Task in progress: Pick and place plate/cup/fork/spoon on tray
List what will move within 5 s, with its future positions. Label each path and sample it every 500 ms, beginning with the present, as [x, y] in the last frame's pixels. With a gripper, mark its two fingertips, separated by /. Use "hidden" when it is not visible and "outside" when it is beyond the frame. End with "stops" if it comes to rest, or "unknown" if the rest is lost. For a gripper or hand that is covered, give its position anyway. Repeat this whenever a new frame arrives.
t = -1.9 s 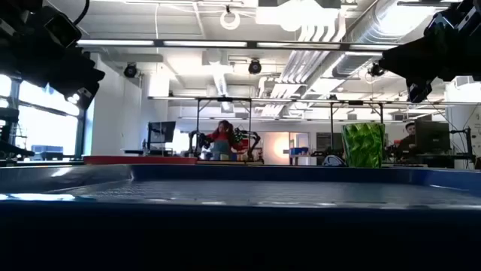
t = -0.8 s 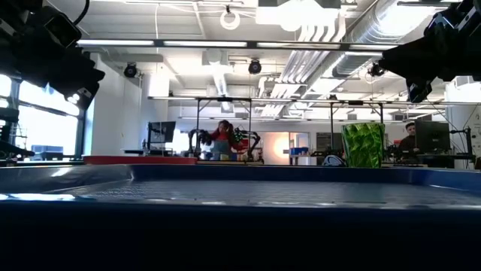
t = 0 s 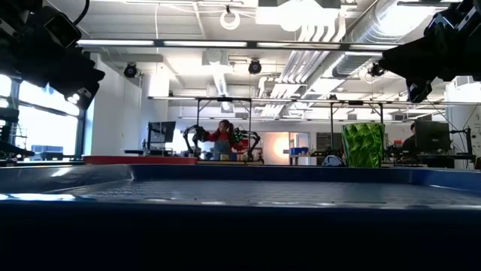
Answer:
robot's left gripper: [102, 77]/[94, 69] [102, 77]/[94, 69] [102, 77]/[94, 69] [103, 77]/[95, 69] [115, 78]/[111, 69] [119, 80]/[116, 72] stops
robot's right gripper: [384, 56]/[380, 62] [384, 56]/[380, 63] [384, 56]/[380, 63] [384, 56]/[380, 63] [383, 55]/[380, 63] [387, 12]/[383, 21] [388, 5]/[388, 12] [387, 23]/[390, 28] [377, 65]/[382, 67] [347, 90]/[352, 92] [346, 112]/[351, 113]

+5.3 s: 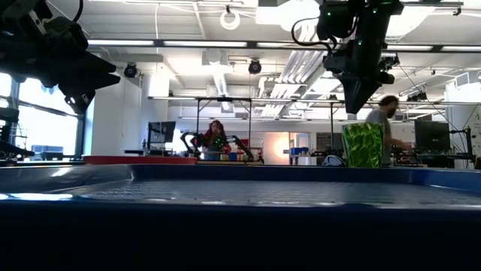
green faceted cup: [364, 147] [364, 147] [365, 146] [366, 146] [363, 119] [360, 90] [370, 74] [390, 86] [407, 102] [408, 116] [400, 135]
robot's right gripper: [347, 113]/[351, 114] [345, 113]/[353, 115] [347, 132]/[354, 132] [351, 134]/[351, 134] [339, 95]/[340, 95] [333, 55]/[333, 55] [362, 40]/[362, 40] [387, 57]/[387, 57] [399, 74]/[399, 74] [384, 92]/[384, 92] [373, 109]/[373, 109]

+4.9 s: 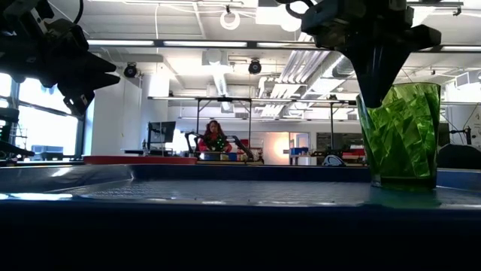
robot's left gripper: [119, 80]/[116, 71] [119, 80]/[116, 72] [119, 80]/[116, 72] [120, 81]/[116, 72] [124, 82]/[122, 74] [126, 34]/[120, 27] [140, 42]/[135, 40] [147, 95]/[144, 93] [143, 128]/[140, 129] [136, 152]/[134, 154] [134, 163]/[132, 166]
robot's right gripper: [373, 109]/[373, 109] [370, 109]/[376, 110] [366, 97]/[379, 98] [334, 52]/[350, 58] outside/[304, 4] outside/[301, 2] outside/[300, 6] outside outside outside outside

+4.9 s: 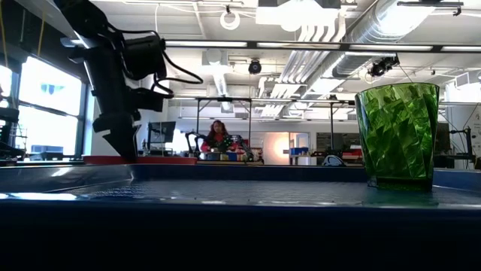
red plate: [141, 161] [139, 161] [155, 141] [179, 111] [214, 58] [239, 29] [250, 44] [264, 88] [286, 101] [295, 139] [298, 164]
robot's left gripper: [135, 161]/[133, 164] [133, 164]/[133, 164] [140, 151]/[140, 151] [174, 97]/[174, 97] [178, 54]/[177, 54] [151, 33]/[151, 33] [134, 69]/[133, 69] [127, 122]/[127, 123] [133, 138]/[132, 138] [127, 150]/[127, 150] [127, 174]/[126, 174]

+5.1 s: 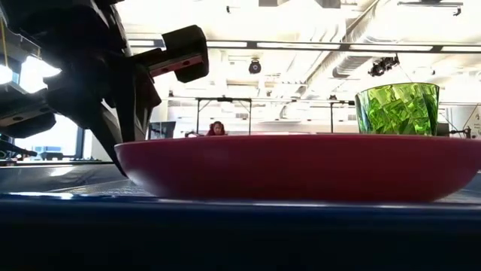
red plate: [299, 168] [303, 169] [302, 169] [314, 169] stops
robot's left gripper: [134, 172]/[132, 173] [141, 170]/[126, 176] [152, 155]/[136, 163] [155, 136]/[139, 143] [167, 85]/[157, 88] [157, 63]/[157, 62] [137, 64]/[140, 64] [129, 73]/[133, 74] [125, 78]/[127, 79] [124, 80]/[126, 82] [128, 80]/[130, 81]
robot's right gripper: outside outside outside outside outside outside [285, 32]/[292, 37] [273, 65]/[282, 69] [260, 98]/[270, 102] [251, 127]/[262, 129] [252, 158]/[264, 159]

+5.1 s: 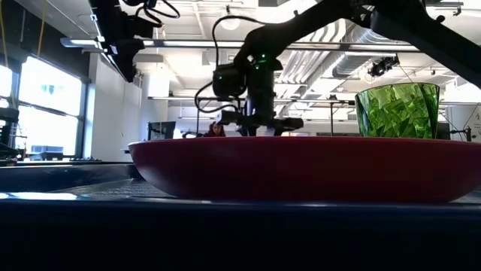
grey spoon: hidden hidden hidden hidden hidden [241, 106] hidden hidden hidden hidden [181, 13]
robot's left gripper: [128, 80]/[130, 81] [128, 80]/[130, 81] [128, 80]/[130, 81] [130, 81]/[131, 82] [134, 81]/[135, 81] [134, 81]/[135, 81] [125, 83]/[127, 83] [113, 81]/[116, 78] [102, 71]/[103, 67] [102, 75]/[101, 74] [105, 76]/[105, 75]
robot's right gripper: [253, 162]/[265, 163] [252, 170]/[264, 171] [253, 178]/[263, 179] [256, 175]/[258, 175] [244, 139]/[245, 139] [233, 90]/[234, 91] [204, 44]/[205, 45] outside outside outside outside

